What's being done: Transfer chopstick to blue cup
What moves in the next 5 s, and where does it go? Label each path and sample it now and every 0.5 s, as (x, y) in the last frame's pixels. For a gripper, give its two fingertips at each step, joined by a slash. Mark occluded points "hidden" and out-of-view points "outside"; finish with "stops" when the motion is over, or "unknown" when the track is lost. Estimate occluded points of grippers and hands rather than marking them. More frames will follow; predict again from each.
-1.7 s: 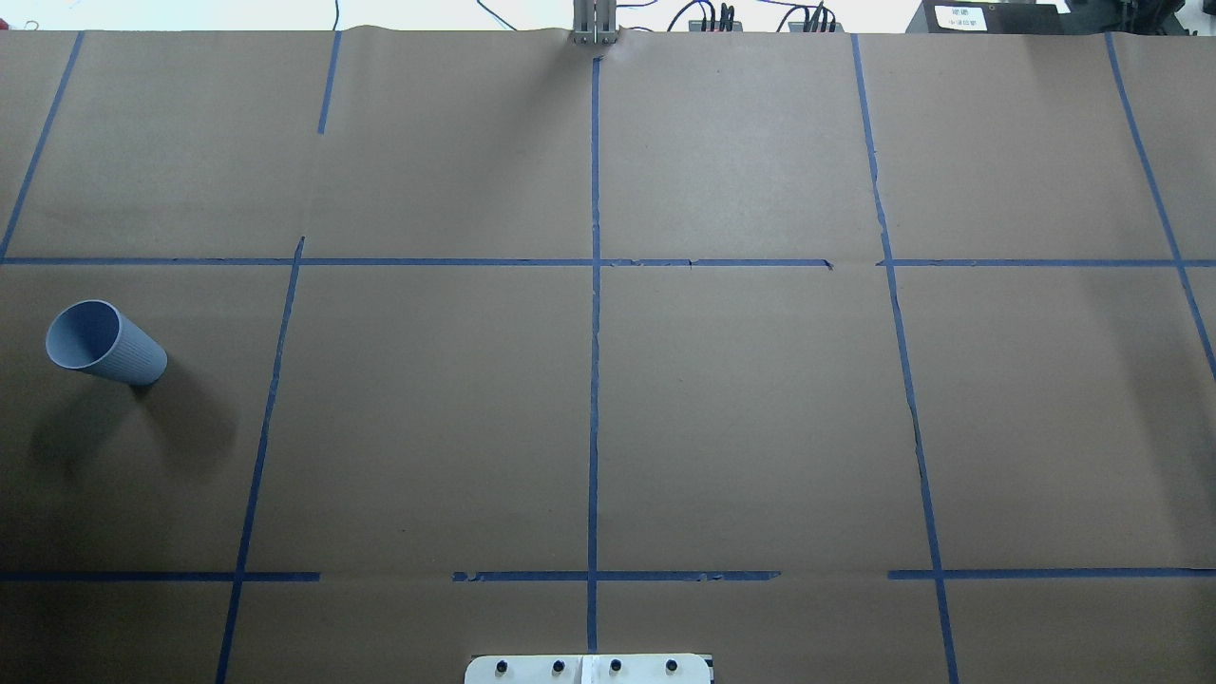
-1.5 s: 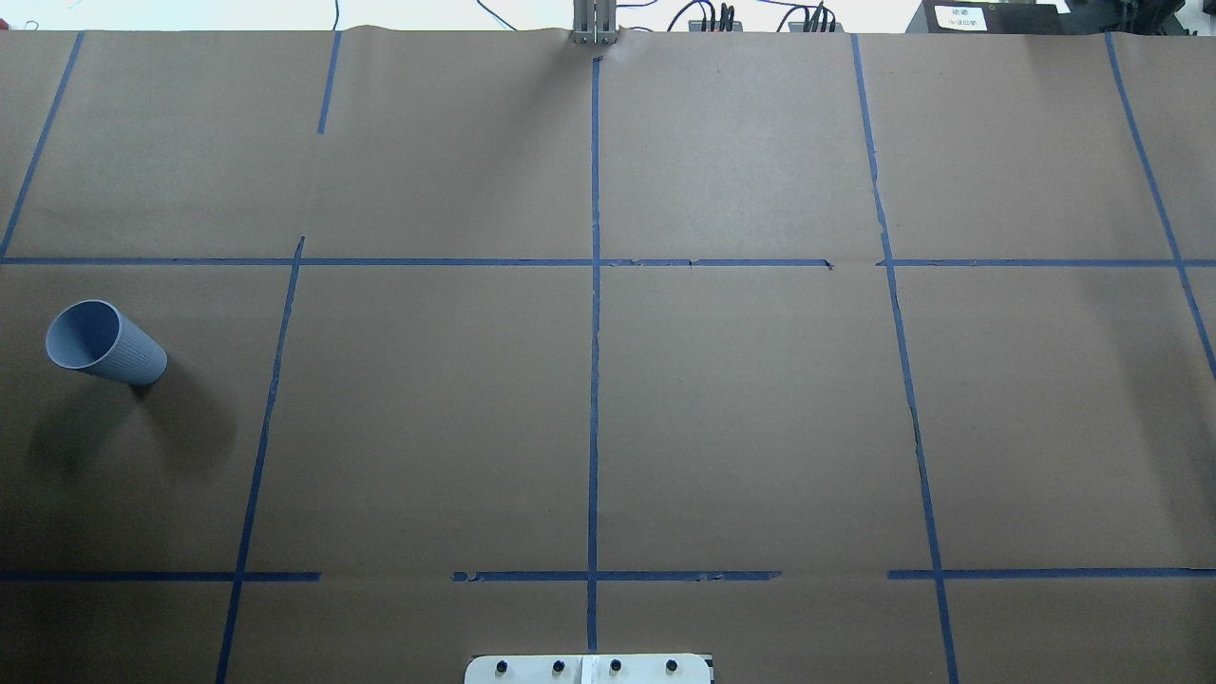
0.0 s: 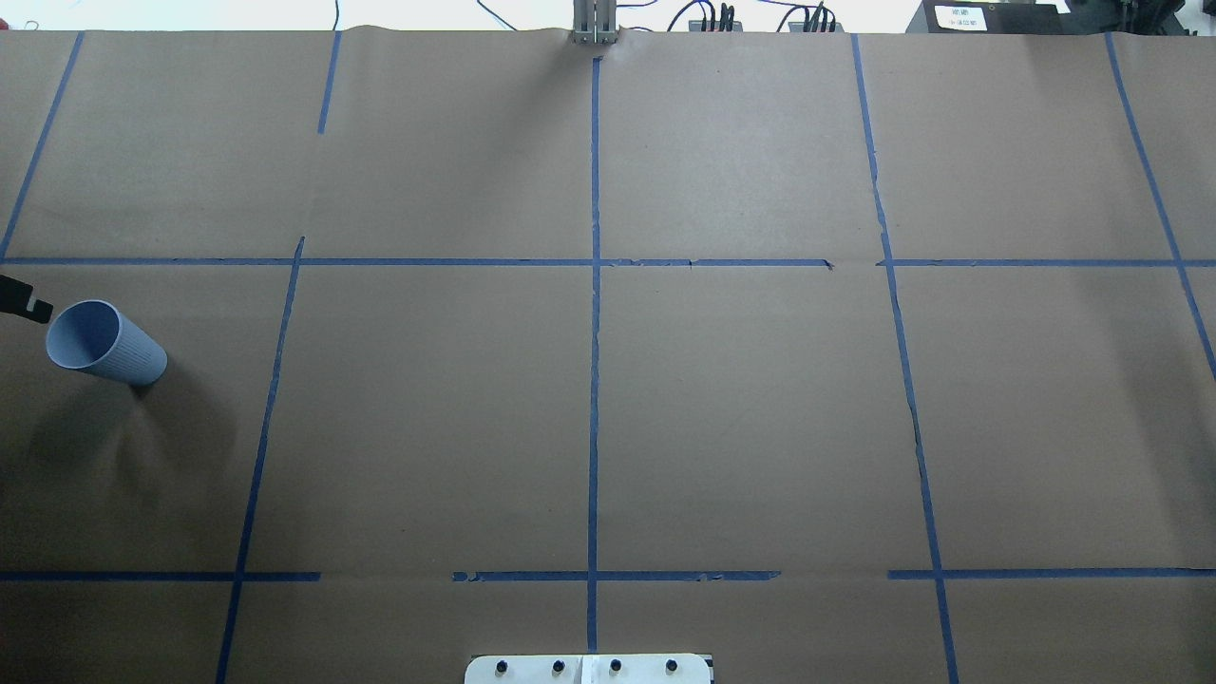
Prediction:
blue cup: (106, 344) (108, 344) (112, 344) (160, 319) (268, 276) (490, 318) (592, 331) (593, 344) (581, 350) stops
robot's left gripper: outside/(46, 315) (19, 348)/(82, 353) (51, 355)/(86, 357) (93, 331)/(97, 331) (223, 283)/(228, 283) (481, 329)/(486, 328) (557, 339)/(561, 338) (557, 350)/(568, 347) (524, 335)/(584, 318) (433, 283)/(520, 258) (260, 263)/(353, 248)

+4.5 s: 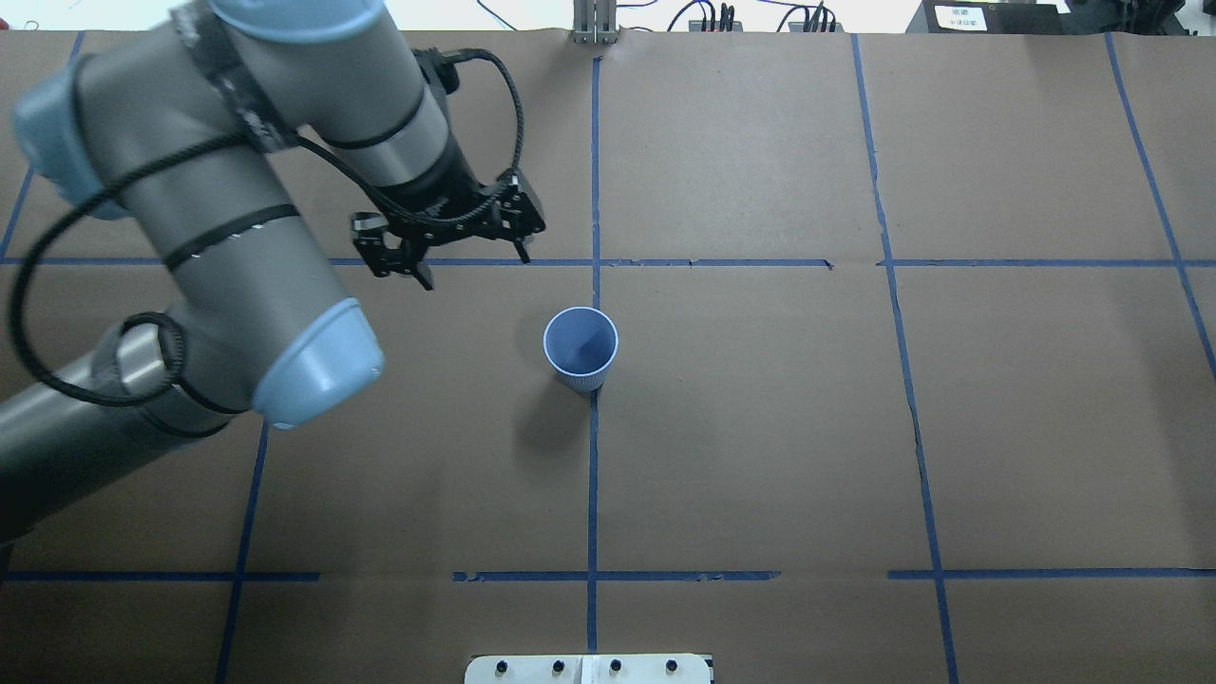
robot's left gripper: (438, 284)/(525, 259) (272, 266)/(364, 249) (110, 224)/(206, 224) (95, 222)/(191, 222) (81, 219)/(179, 218) (73, 221)/(170, 220) (72, 222)/(170, 221) (73, 224)/(171, 222) (72, 222)/(170, 221) (22, 189)/(120, 196) outside

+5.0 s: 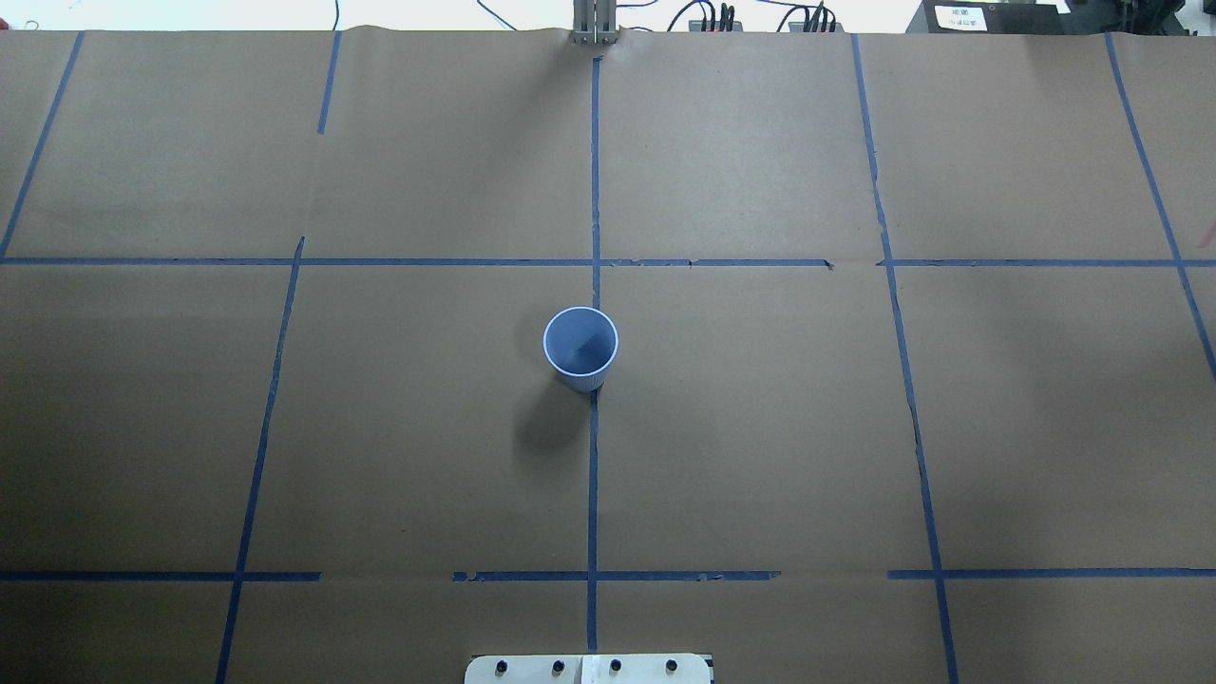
pink chopstick: (1210, 232) (898, 157) (700, 163) (595, 199) (581, 248) (580, 283) (578, 297) stops
robot's right gripper: outside (927, 35)/(938, 37) (676, 75)/(686, 77) (579, 109)/(588, 109) (576, 167)/(585, 167) (574, 202)/(590, 202) (587, 206)/(667, 206) (796, 135)/(889, 137) (1047, 187)/(1138, 177) (1208, 287)/outside outside

